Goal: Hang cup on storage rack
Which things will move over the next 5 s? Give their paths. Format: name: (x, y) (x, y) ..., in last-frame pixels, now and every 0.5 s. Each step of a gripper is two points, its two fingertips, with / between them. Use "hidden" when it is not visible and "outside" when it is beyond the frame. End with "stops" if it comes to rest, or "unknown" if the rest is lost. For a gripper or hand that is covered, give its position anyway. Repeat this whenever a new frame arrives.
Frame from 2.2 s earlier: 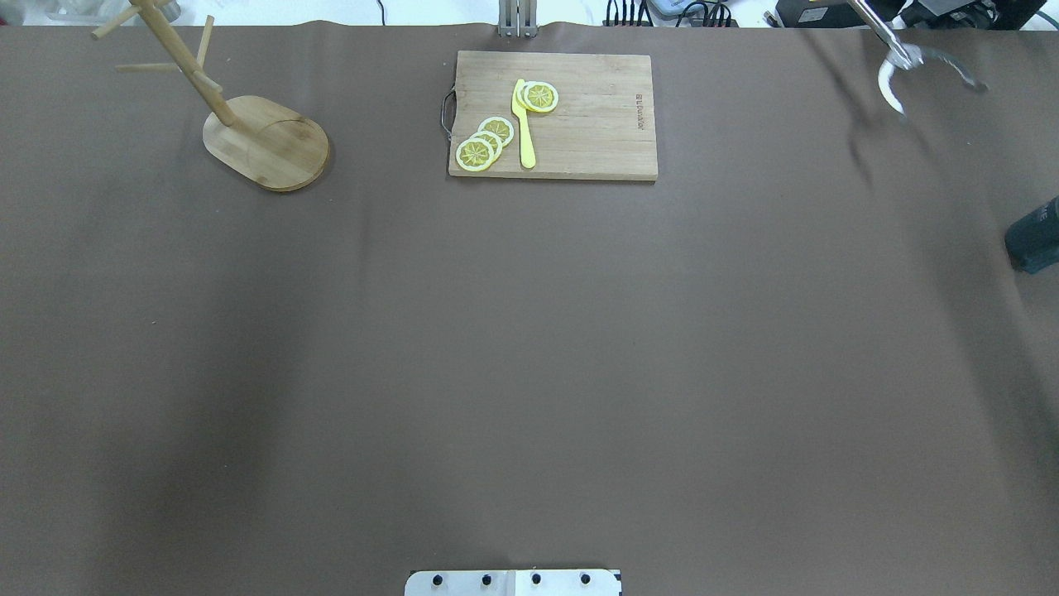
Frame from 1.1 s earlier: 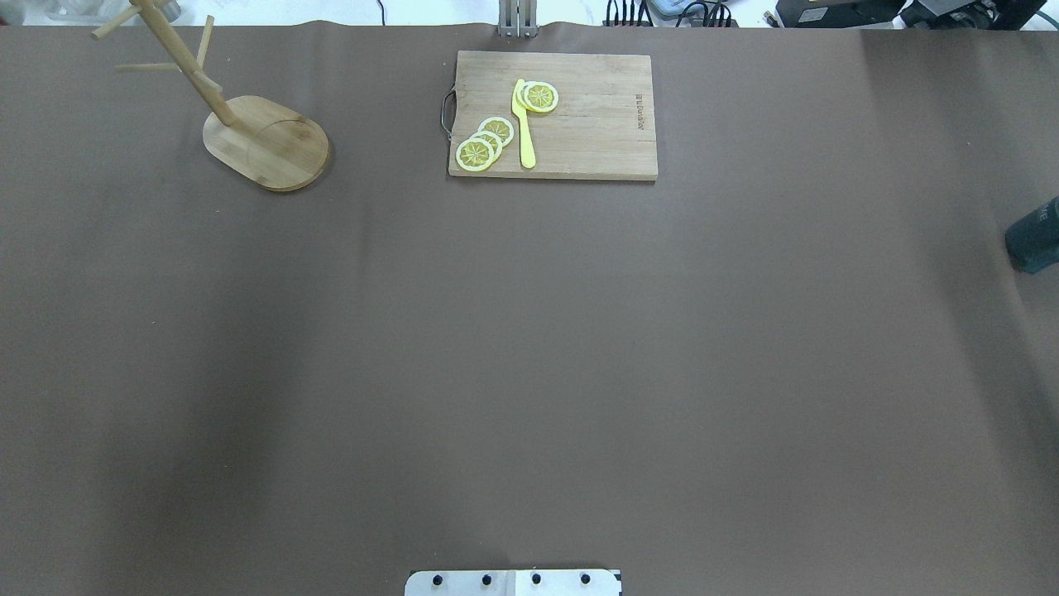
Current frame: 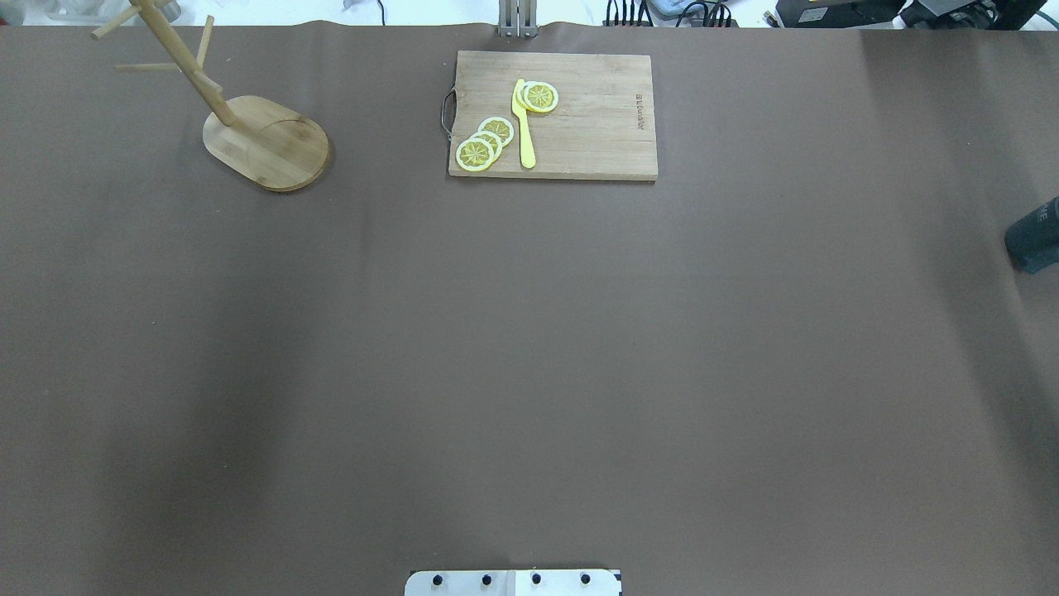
dark teal cup: (1041, 233) (1041, 233) (1041, 233) (1041, 233) (1041, 233) (1040, 232) (1025, 222) (891, 204) (681, 237) (585, 282) (488, 326)
robot's right gripper: outside outside outside outside outside outside outside (917, 204)/(919, 204) (687, 247)/(690, 247) (550, 304)/(553, 305) (518, 337)/(522, 338)

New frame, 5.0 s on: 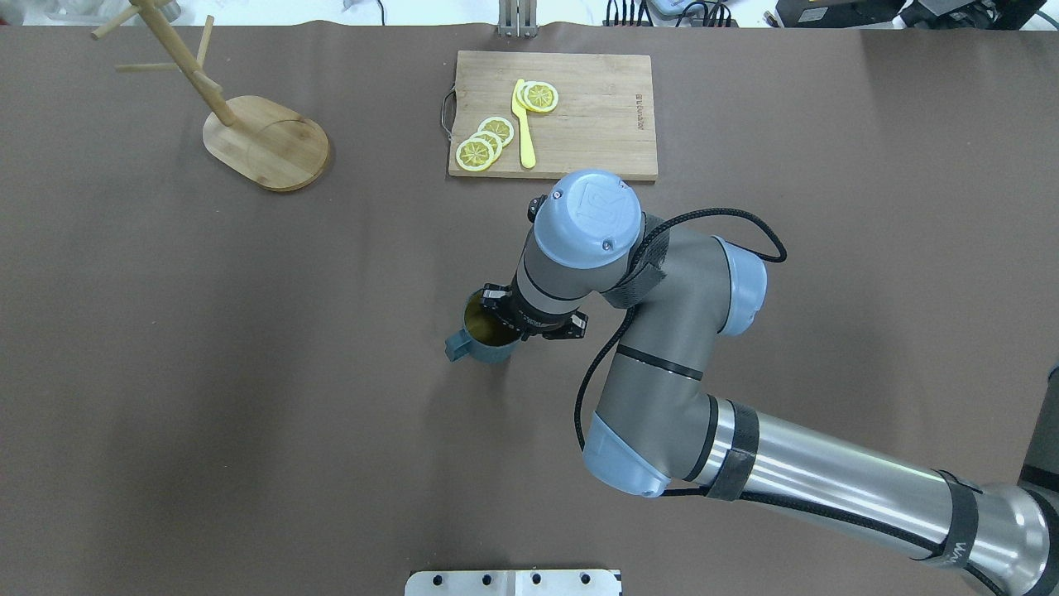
robot's left gripper: outside outside outside outside/(38, 210) (288, 221)/(325, 263) (383, 307)/(414, 352) (424, 360)/(451, 404) (444, 359)/(469, 399) (439, 340)/(466, 378) (440, 341)/(467, 379) (453, 350)/(479, 387)
robot's right gripper: (518, 337)/(522, 338) (501, 333)/(537, 344) (561, 260)/(624, 283) (747, 207)/(810, 222) (962, 187)/(1026, 194) outside outside outside stops

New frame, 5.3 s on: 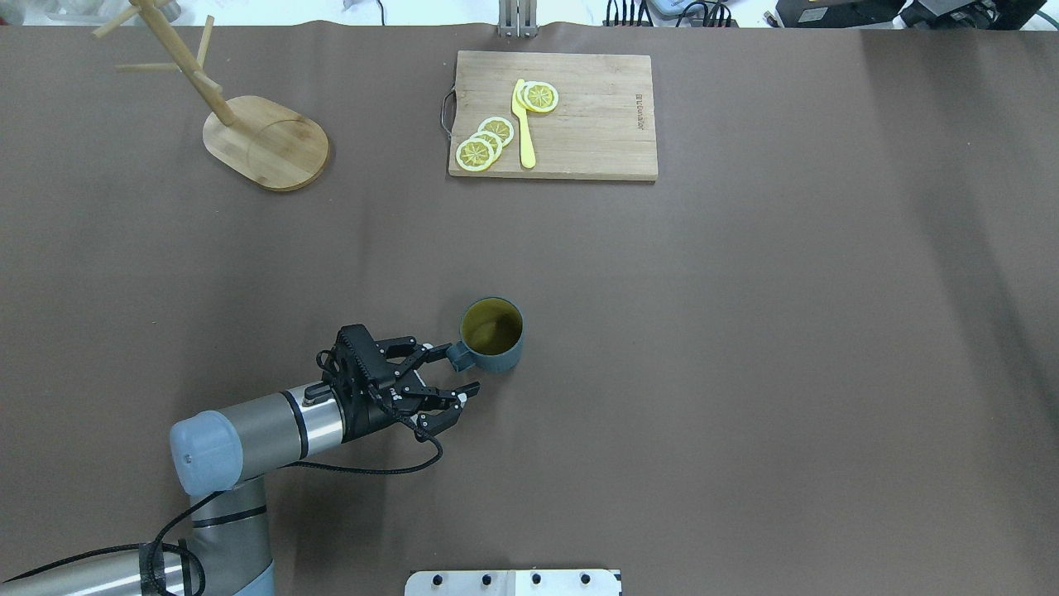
dark teal cup: (490, 334) (490, 323) (486, 304) (447, 223) (409, 142) (353, 54) (309, 8) hidden hidden hidden (217, 2)
robot's left gripper: (453, 352)/(478, 388) (462, 359)/(475, 379) (469, 342)/(477, 352) (443, 260)/(452, 268) (395, 168)/(403, 169) (343, 88)/(347, 81) (308, 10)/outside outside outside outside outside

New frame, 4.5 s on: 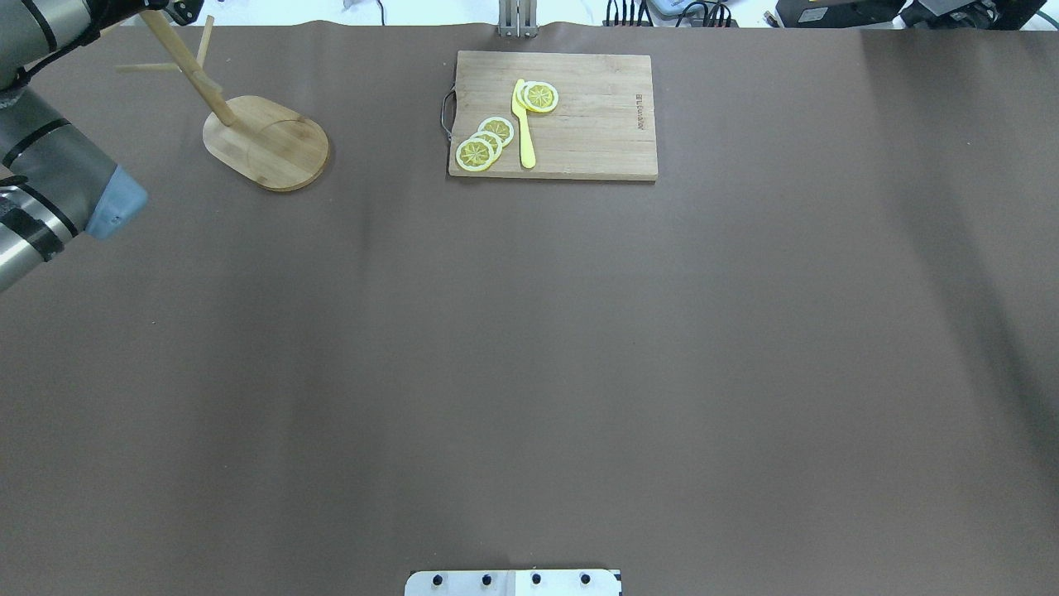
robot's left gripper: outside outside outside outside outside (181, 1)/outside (181, 30)/outside (156, 69)/outside (69, 69)/outside outside outside

